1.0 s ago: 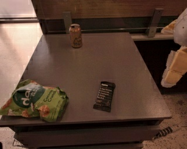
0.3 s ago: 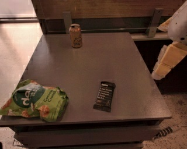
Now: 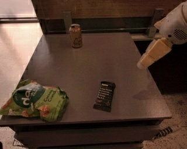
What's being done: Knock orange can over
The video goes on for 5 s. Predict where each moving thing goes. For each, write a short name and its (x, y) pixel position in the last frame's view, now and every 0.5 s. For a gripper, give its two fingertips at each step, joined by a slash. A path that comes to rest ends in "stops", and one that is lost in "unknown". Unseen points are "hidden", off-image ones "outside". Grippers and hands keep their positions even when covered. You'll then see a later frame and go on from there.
robot gripper: (141, 66)/(155, 25) (116, 41)/(138, 10) (98, 33)/(121, 8) (93, 33)/(115, 10) (88, 32)/(110, 12) (82, 35)/(102, 16) (76, 38)/(94, 21) (71, 40)/(88, 25) (68, 41)/(82, 28) (69, 38)/(75, 31) (69, 37)/(73, 32)

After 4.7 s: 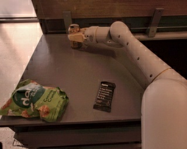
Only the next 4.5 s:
orange can: (75, 36) (75, 35) (75, 35) (79, 31) (84, 30) (83, 35) (82, 41) (80, 42) (78, 44) (77, 45)
robot gripper: (69, 37)/(73, 32) (69, 36)/(72, 32) (69, 36)/(72, 31) (73, 33)/(76, 28) (78, 33)/(79, 28) (77, 39)/(79, 33) (76, 44)/(78, 38) (74, 46)/(77, 40) (73, 48)/(75, 42) (72, 49)/(75, 43)

